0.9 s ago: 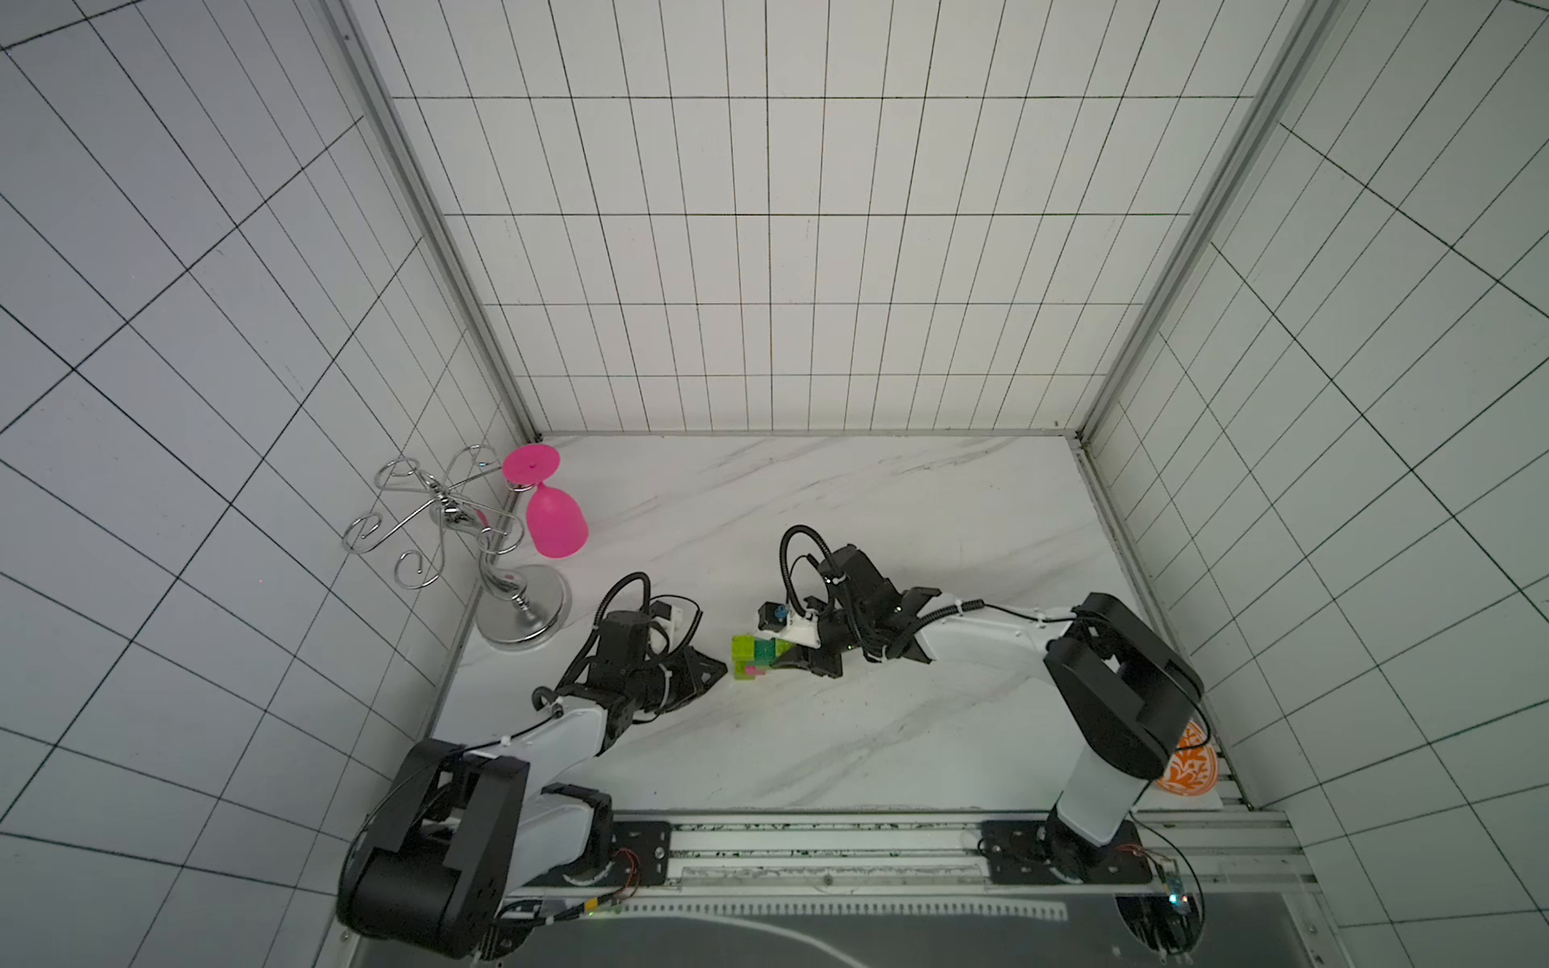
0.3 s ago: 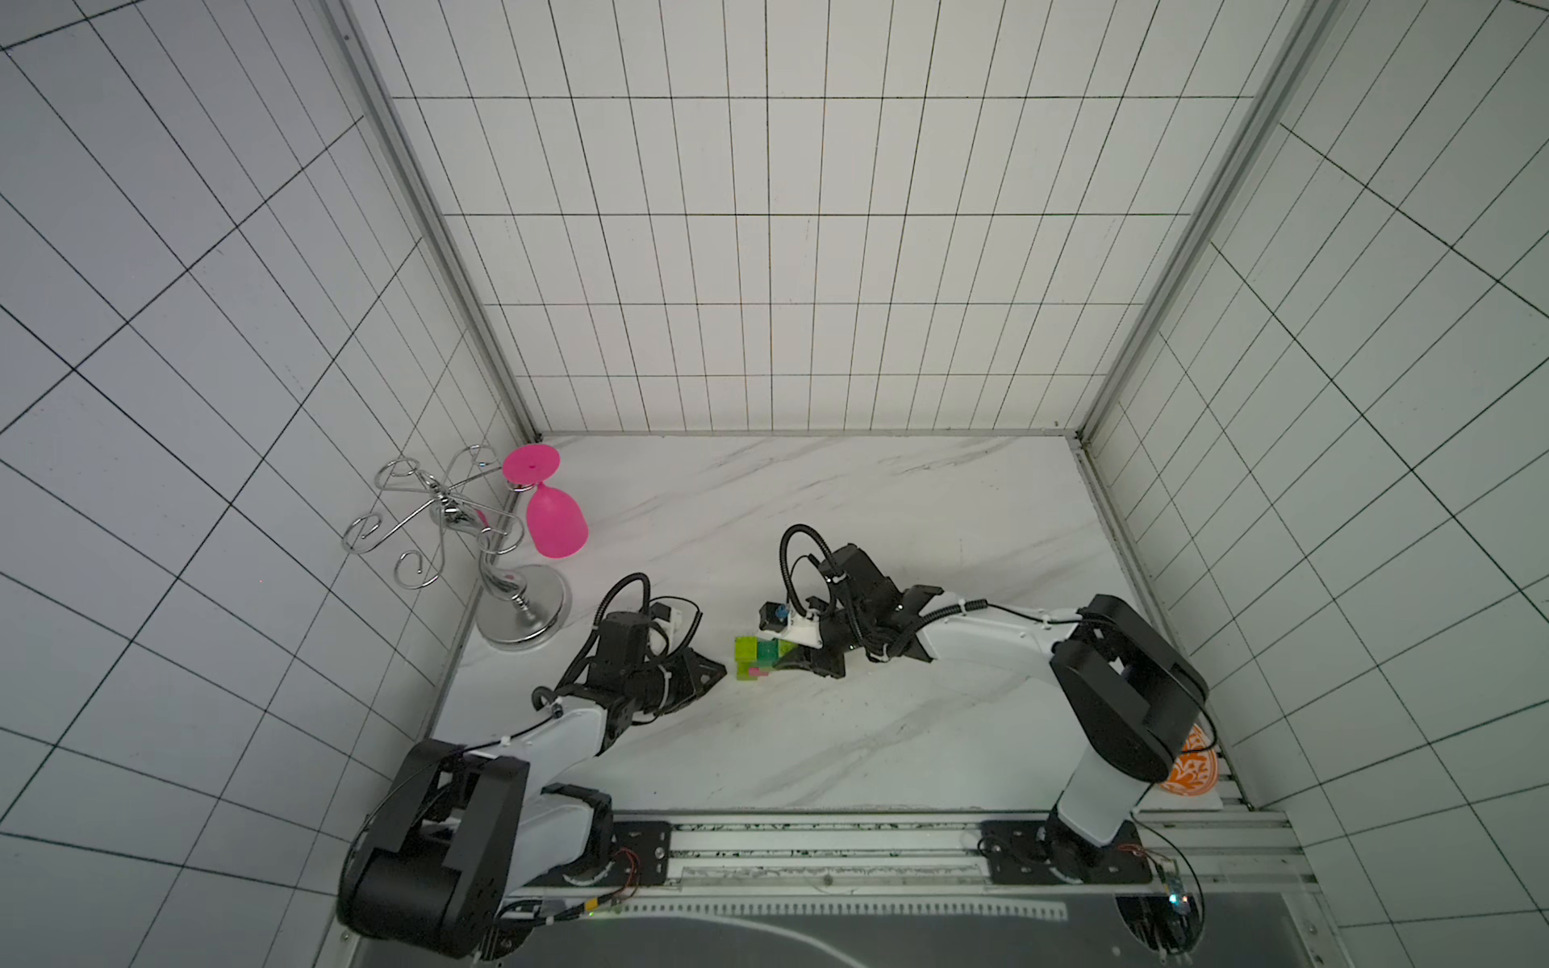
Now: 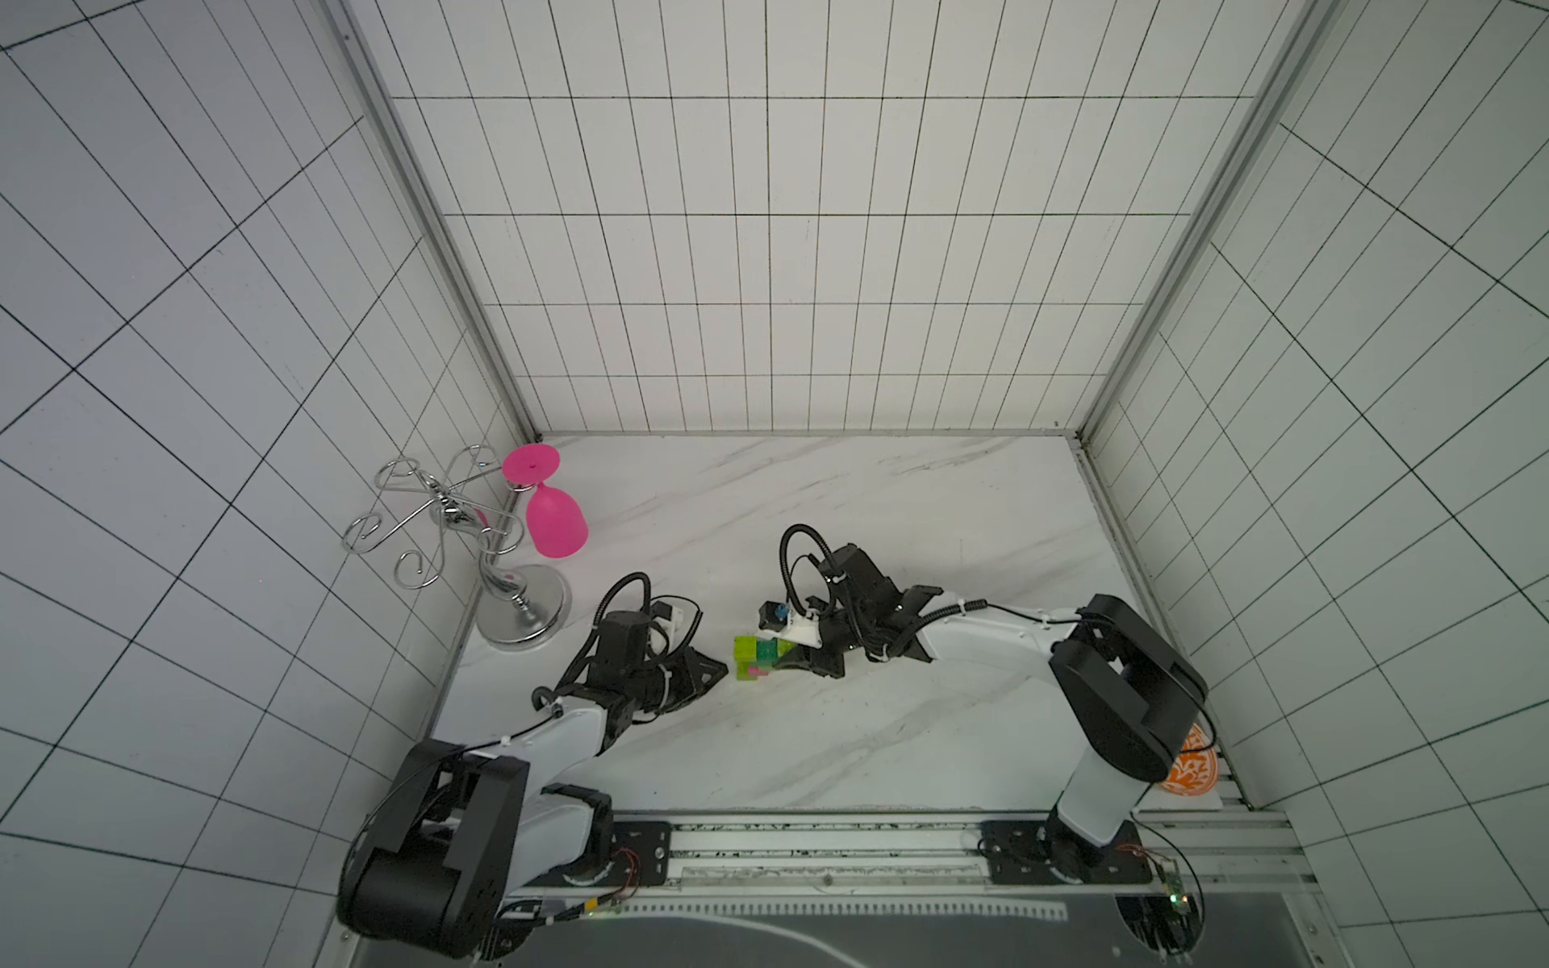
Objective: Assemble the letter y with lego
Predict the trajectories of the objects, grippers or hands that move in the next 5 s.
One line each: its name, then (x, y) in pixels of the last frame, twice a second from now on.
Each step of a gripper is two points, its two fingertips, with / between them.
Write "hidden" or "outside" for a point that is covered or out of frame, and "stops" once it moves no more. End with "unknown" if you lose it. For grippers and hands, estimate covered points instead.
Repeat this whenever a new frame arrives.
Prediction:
multicolored lego assembly: (762, 653) (761, 651) (760, 649) (762, 640) (776, 636) (792, 643) (802, 650) (801, 632) (798, 640) stops
left gripper: (728, 670)/(726, 663) (728, 670)/(727, 663) (728, 670)/(728, 663) (731, 670)/(728, 663) (731, 664)/(730, 657) (735, 653)/(737, 644) (753, 648)/(746, 635) (770, 658)/(749, 635) (704, 617)/(699, 578) (659, 590)/(661, 545) (649, 592)/(640, 550)
right gripper: (772, 663)/(782, 644) (771, 661)/(781, 641) (770, 659)/(779, 639) (772, 652)/(783, 635) (786, 648)/(798, 630) (804, 654)/(816, 627) (818, 659)/(830, 622) (816, 635)/(831, 606) (854, 583)/(883, 591) (918, 555)/(940, 588) (968, 547)/(973, 589)

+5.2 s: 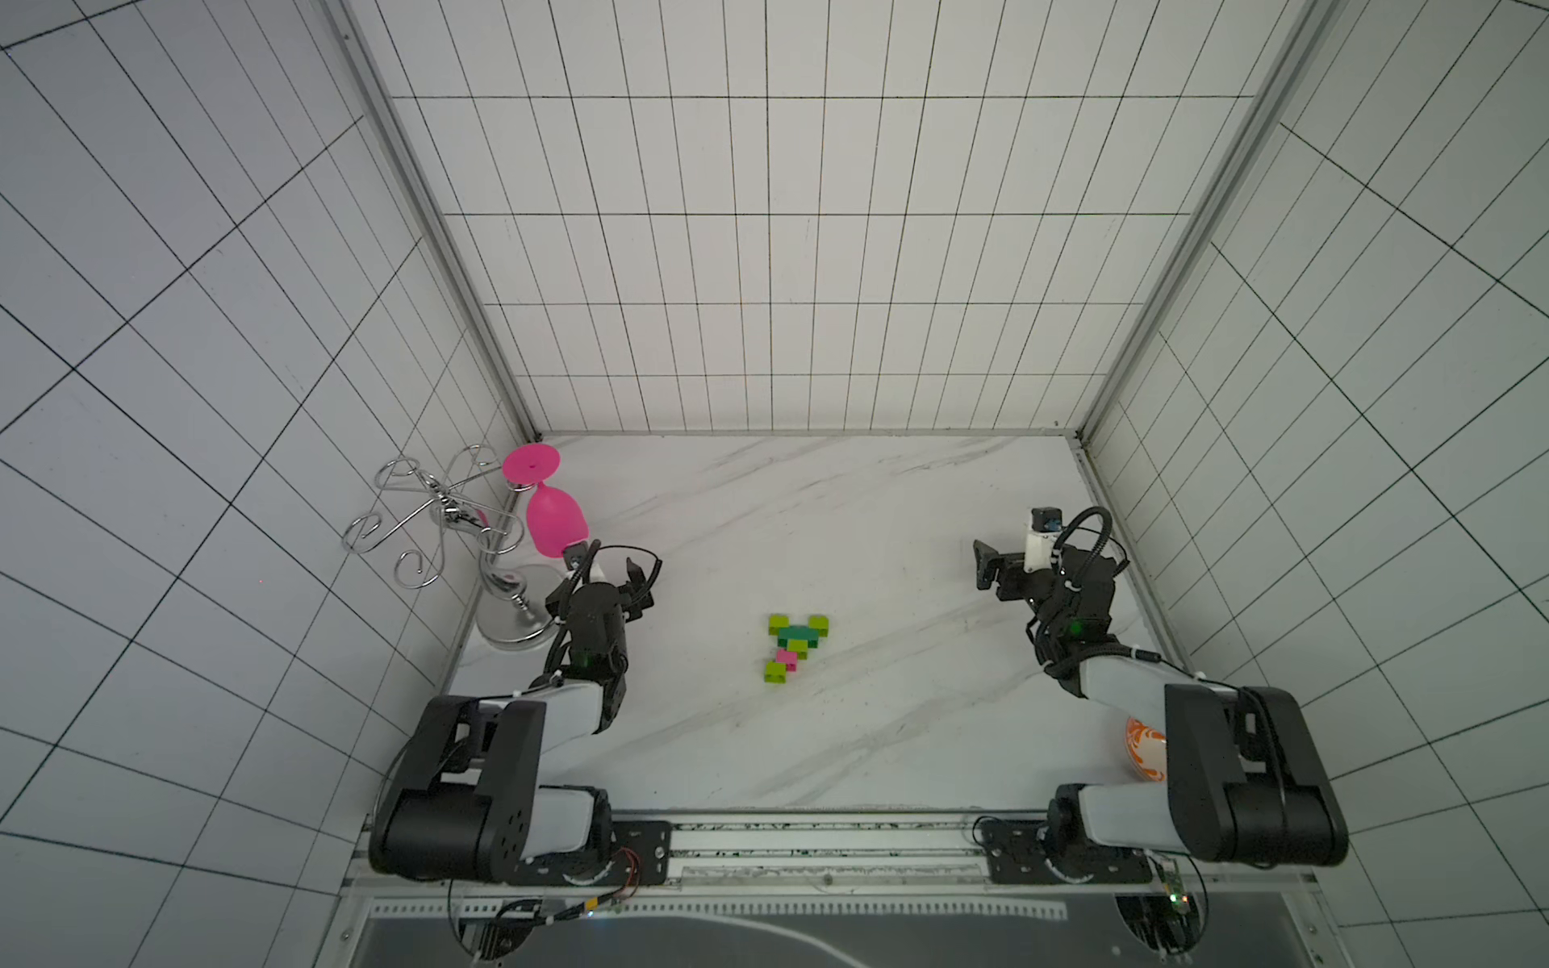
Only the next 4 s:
left gripper: (651, 600)/(632, 559) (657, 597)/(636, 556) (665, 593)/(645, 551) (675, 586)/(661, 542) stops

